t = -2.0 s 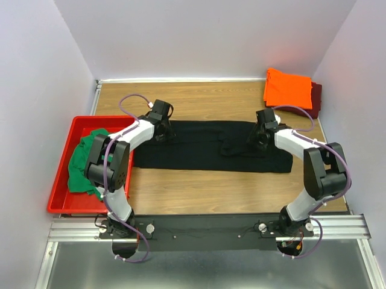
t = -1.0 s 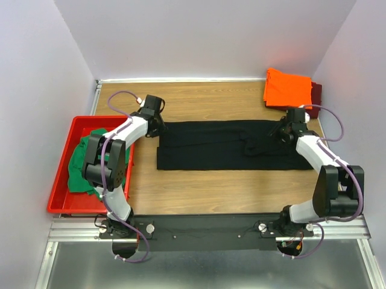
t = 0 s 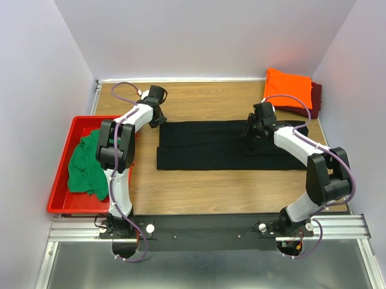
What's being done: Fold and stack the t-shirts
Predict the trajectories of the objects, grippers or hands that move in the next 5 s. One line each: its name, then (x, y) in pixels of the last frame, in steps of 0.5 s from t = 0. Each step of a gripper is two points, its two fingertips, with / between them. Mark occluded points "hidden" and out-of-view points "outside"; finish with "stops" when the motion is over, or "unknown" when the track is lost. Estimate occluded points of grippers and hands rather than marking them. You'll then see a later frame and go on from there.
robot's left gripper: (156, 125)/(160, 124) (159, 122)/(162, 121) (162, 121)/(162, 121) stops
robot's right gripper: (242, 134)/(249, 137) (242, 135)/(250, 138) (243, 138)/(251, 140) (244, 141)/(252, 143) (227, 138)/(234, 139) (232, 139)/(239, 140) (239, 135)/(246, 137) (236, 135)/(244, 137) (234, 136)/(241, 138) (237, 138)/(238, 138) (237, 139)/(237, 139)

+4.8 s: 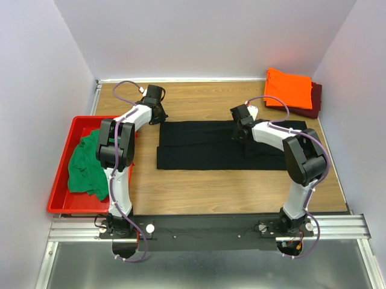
robot's left gripper: (162, 120)/(162, 120) (162, 120)/(162, 120) (162, 120)/(162, 120) (160, 116)/(163, 115) (153, 133)/(158, 131) (157, 140)/(162, 138) (161, 136)/(161, 136) (159, 141)/(162, 139) (159, 143)/(162, 141) (160, 142)/(161, 142) (161, 138)/(161, 138)
robot's right gripper: (237, 138)/(237, 138) (237, 141)/(237, 141) (234, 144)/(237, 145) (229, 138)/(235, 139) (221, 137)/(226, 138) stops

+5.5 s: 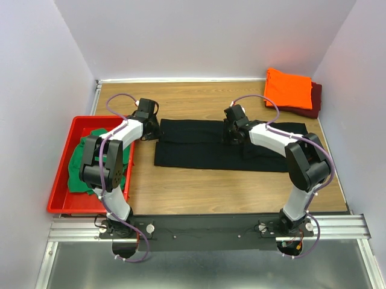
robot's left gripper: (159, 137)/(159, 137) (159, 134)/(159, 134) (158, 134)/(159, 134) (158, 138)/(160, 137) (158, 139)/(160, 138) (159, 139)/(160, 138) (159, 139)/(159, 139) (158, 135)/(158, 135) (154, 133)/(154, 133) (150, 135)/(156, 133) (187, 133)/(187, 133)
robot's right gripper: (222, 140)/(227, 141) (222, 142)/(227, 142) (222, 142)/(227, 142) (222, 142)/(227, 142) (221, 142)/(227, 142) (222, 142)/(227, 142) (222, 142)/(227, 142) (224, 144)/(229, 144) (225, 143)/(231, 144) (231, 134)/(242, 137) (260, 133)/(270, 139)

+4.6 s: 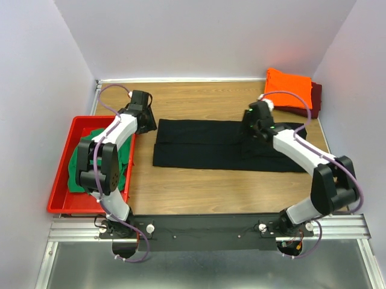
black t-shirt: (232, 146) (225, 147) (218, 148) (213, 148) (211, 148) (210, 148) (211, 147) (212, 146) (214, 145) stops
robot's left gripper: (149, 131)/(155, 129) (189, 141)/(189, 141) (192, 154)/(192, 154) (202, 178)/(202, 178) (219, 172)/(219, 172) (212, 151)/(212, 151) (212, 161)/(212, 161) (219, 164)/(219, 164) (219, 159)/(220, 159) (190, 120)/(192, 120) (163, 105)/(165, 104)
robot's right gripper: (240, 130)/(251, 133) (259, 137)/(269, 143) (245, 133)/(255, 137) (203, 121)/(214, 121) (201, 109)/(216, 105) (209, 93)/(226, 92) (219, 107)/(232, 108) (220, 102)/(231, 104) (218, 101)/(232, 102) (225, 94)/(237, 96) (224, 115)/(234, 117)

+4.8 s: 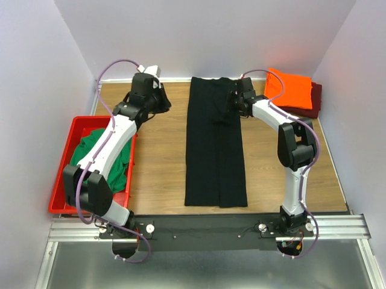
robot's left gripper: (169, 105)/(171, 104) (159, 114)/(161, 114) (153, 111)/(155, 111) (152, 112)/(154, 111) (151, 112)/(153, 112) (152, 112)/(154, 112) (152, 112)/(154, 112) (153, 112)/(154, 112) (153, 113)/(155, 113) (156, 115)/(157, 115) (158, 118)/(160, 118)
robot's right gripper: (225, 111)/(235, 113) (222, 107)/(231, 109) (219, 104)/(225, 104) (220, 105)/(225, 105) (222, 108)/(224, 108) (228, 106)/(228, 106) (235, 114)/(235, 114) (238, 112)/(238, 112) (238, 104)/(240, 105) (233, 104)/(239, 106) (222, 101)/(228, 103)

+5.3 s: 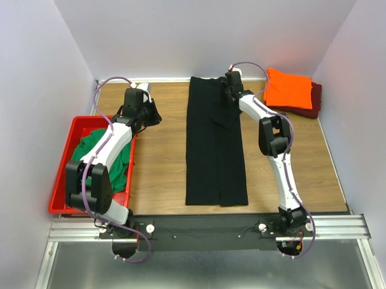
black t-shirt: (215, 143) (215, 143) (215, 143) (215, 143) (215, 143) (215, 144) (215, 145) (214, 146) (214, 145) (214, 139) (214, 129)
robot's left gripper: (159, 118)/(161, 118) (162, 120)/(164, 119) (183, 159)/(188, 159) (185, 188)/(190, 188) (186, 198)/(191, 198) (189, 202)/(189, 202) (187, 204)/(187, 204) (186, 203)/(186, 203) (186, 203)/(186, 203) (193, 188)/(193, 188) (193, 161)/(193, 161)
robot's right gripper: (219, 98)/(225, 98) (216, 95)/(229, 96) (224, 125)/(237, 129) (234, 172)/(246, 177) (239, 191)/(250, 196) (240, 195)/(250, 199) (239, 198)/(248, 202) (243, 202)/(250, 206) (243, 202)/(247, 204) (242, 192)/(242, 192) (237, 158)/(237, 158)

